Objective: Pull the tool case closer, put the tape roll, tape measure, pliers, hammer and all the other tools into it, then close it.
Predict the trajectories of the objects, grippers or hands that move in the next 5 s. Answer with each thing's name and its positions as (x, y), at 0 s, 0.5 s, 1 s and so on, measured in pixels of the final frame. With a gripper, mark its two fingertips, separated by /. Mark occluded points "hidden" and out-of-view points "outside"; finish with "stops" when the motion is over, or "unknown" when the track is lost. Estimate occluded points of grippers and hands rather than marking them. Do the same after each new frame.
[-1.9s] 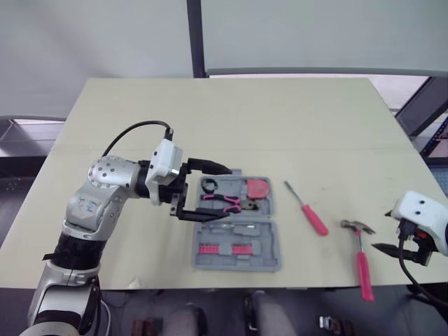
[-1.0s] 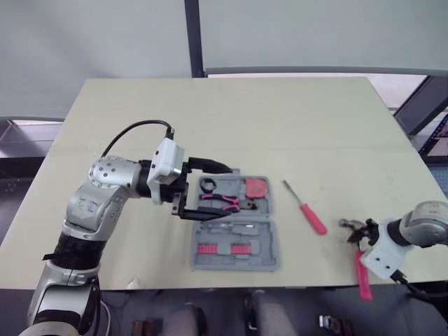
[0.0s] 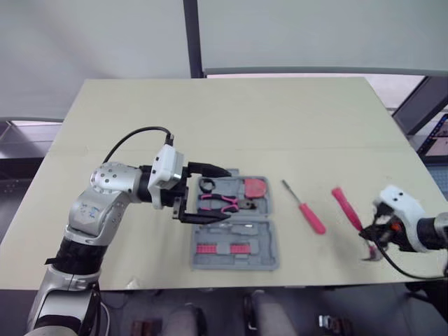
pink-handled hammer: (356, 224) (349, 229) (349, 229) (349, 229) (350, 229) (356, 225) (362, 212) (306, 219) (260, 235) (240, 236) (235, 236)
left gripper: (232, 175)/(231, 216) (234, 175)/(233, 217) (237, 178)/(234, 223) (243, 174)/(237, 219) (242, 174)/(237, 219) (241, 175)/(236, 219) (233, 181)/(228, 224) (200, 207)/(194, 246) (181, 226)/(173, 262) (184, 223)/(178, 258) (189, 220)/(183, 255)
right gripper: (359, 234)/(363, 230) (348, 232)/(352, 227) (349, 234)/(364, 237) (346, 238)/(360, 242) (341, 239)/(357, 244) (353, 240)/(359, 236) (361, 228)/(365, 223) (316, 228)/(319, 224) (271, 239)/(272, 234) (249, 239)/(249, 233) (244, 239)/(245, 233)

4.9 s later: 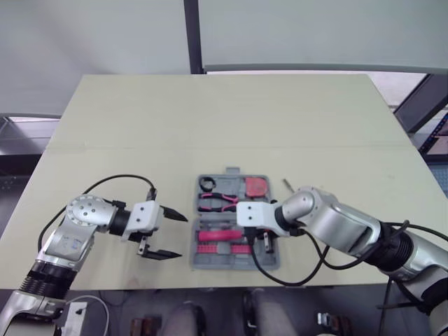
left gripper: (188, 221)/(183, 255) (192, 218)/(186, 253) (196, 214)/(190, 249) (197, 212)/(191, 247) (200, 212)/(193, 246) (200, 212)/(193, 246) (200, 211)/(193, 246) (200, 210)/(193, 245) (196, 210)/(192, 244) (135, 204)/(145, 228) (123, 197)/(137, 220)
right gripper: (244, 239)/(245, 233) (244, 239)/(245, 231) (235, 234)/(238, 219) (233, 232)/(235, 227) (238, 235)/(240, 231) (235, 230)/(237, 227) (234, 235)/(236, 233) (234, 242)/(236, 239) (246, 234)/(247, 231) (363, 254)/(384, 240) (384, 246)/(413, 229)

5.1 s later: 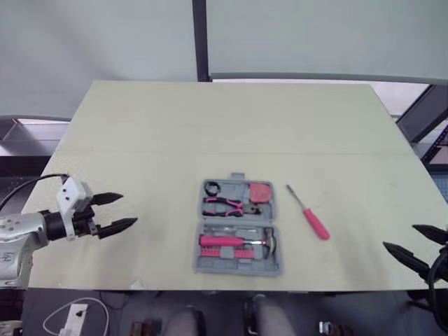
pink-handled screwdriver: (309, 213) (309, 213) (310, 213) (318, 213) (319, 217) (316, 224) (315, 228) (316, 227) (316, 228) (316, 230) (320, 228)
black tape roll: (211, 189) (211, 189) (212, 189) (213, 188) (213, 187) (213, 187) (213, 186) (215, 185) (216, 185) (217, 184) (221, 184)
pink tape measure: (260, 192) (260, 192) (260, 192) (261, 192) (261, 192) (261, 192) (262, 191) (263, 190) (265, 190) (266, 190) (270, 190)
pink and black pliers: (230, 208) (230, 208) (230, 208) (231, 207) (232, 207) (232, 207) (232, 206) (233, 205) (235, 204) (236, 204) (239, 204)
left gripper: (124, 195)/(138, 219) (214, 184)/(213, 225) (224, 181)/(221, 223) (226, 184)/(222, 227) (227, 187)/(223, 230) (230, 189)/(224, 232) (231, 190)/(226, 233) (233, 187)/(228, 231) stops
right gripper: (383, 242)/(412, 225) (308, 212)/(334, 200) (295, 212)/(317, 207) (309, 219)/(321, 215) (313, 221)/(321, 220) (309, 220)/(319, 222) (306, 217)/(318, 221) (305, 212)/(318, 216) (306, 218)/(318, 218) (310, 225)/(317, 221) (313, 223)/(319, 218)

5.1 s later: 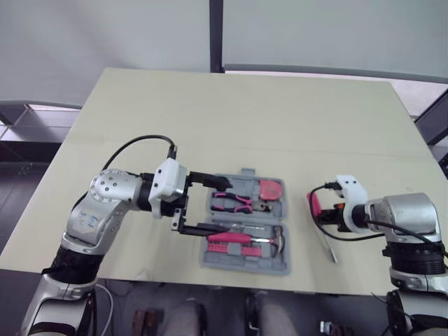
pink-handled screwdriver: (322, 226) (322, 229) (320, 229) (322, 221) (324, 212) (309, 217) (268, 243) (244, 258) stops
left gripper: (233, 186)/(230, 229) (233, 182)/(230, 225) (235, 183)/(230, 225) (233, 184)/(228, 225) (230, 184)/(225, 225) (222, 196)/(216, 236) (207, 224)/(198, 261) (198, 238)/(189, 274) (201, 232)/(193, 268) (203, 226)/(196, 263) (205, 223)/(197, 259)
right gripper: (314, 220)/(321, 215) (310, 223)/(337, 216) (300, 230)/(327, 229) (306, 221)/(325, 219) (312, 212)/(324, 209) (300, 218)/(306, 213) (261, 244)/(265, 239) (235, 259)/(238, 252) (229, 255)/(232, 244) (223, 252)/(226, 236) (224, 252)/(227, 240)

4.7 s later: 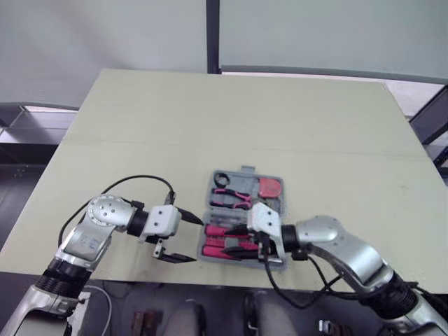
pink-handled hammer: (244, 234) (244, 234) (245, 235) (247, 235) (249, 236) (249, 236) (249, 236) (249, 242) (250, 248) (249, 252) (248, 252)
pink-handled screwdriver: (242, 255) (242, 255) (242, 256) (243, 257) (245, 258) (245, 258) (245, 258) (246, 264) (247, 270) (247, 275) (247, 276)
gray tool case: (244, 220) (244, 220) (246, 221) (248, 222) (250, 223) (250, 223) (250, 223) (251, 228) (251, 233) (251, 237) (249, 238)
black tape roll: (222, 180) (222, 180) (223, 180) (226, 181) (228, 181) (228, 181) (228, 181) (228, 186) (227, 190) (226, 194) (224, 194)
pink tape measure: (270, 188) (270, 188) (271, 189) (274, 190) (277, 190) (277, 190) (277, 190) (277, 195) (277, 199) (277, 202) (274, 202)
pink and black pliers: (239, 200) (239, 200) (241, 201) (243, 202) (245, 202) (245, 202) (245, 202) (245, 207) (246, 211) (245, 215) (243, 216)
left gripper: (204, 224)/(197, 260) (205, 222)/(197, 258) (205, 218)/(197, 253) (202, 212)/(196, 244) (195, 201)/(191, 228) (207, 204)/(206, 217) (214, 211)/(212, 213) (217, 215)/(214, 218) (219, 220)/(216, 222) (218, 224)/(215, 226) (214, 226)/(212, 228)
right gripper: (221, 251)/(224, 233) (226, 253)/(229, 245) (238, 248)/(242, 243) (264, 241)/(270, 229) (314, 241)/(321, 213) (298, 236)/(301, 223) (288, 225)/(289, 223) (286, 228)/(288, 226) (285, 231)/(287, 230) (285, 235)/(287, 233) (284, 235)/(286, 233)

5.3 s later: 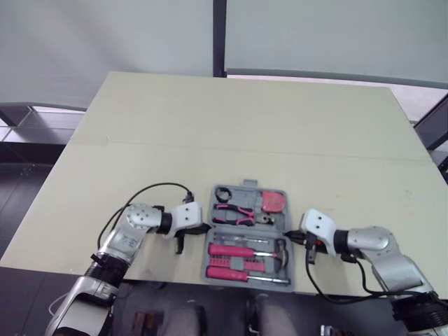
black tape roll: (223, 195) (221, 196) (221, 196) (221, 196) (221, 196) (221, 196) (218, 197) (217, 197) (215, 196) (213, 196) (211, 196)
left gripper: (212, 227)/(210, 229) (215, 228)/(212, 229) (215, 228)/(212, 229) (202, 226)/(199, 228) (214, 245)/(212, 248) (225, 260)/(223, 263) stops
right gripper: (283, 234)/(285, 232) (283, 234)/(285, 232) (283, 234)/(285, 232) (295, 235)/(298, 232) (291, 229)/(302, 223) (286, 220)/(302, 214) (277, 206)/(282, 202) (268, 205)/(267, 201) (268, 202)/(266, 197) (270, 198)/(268, 193) (272, 194)/(270, 189)

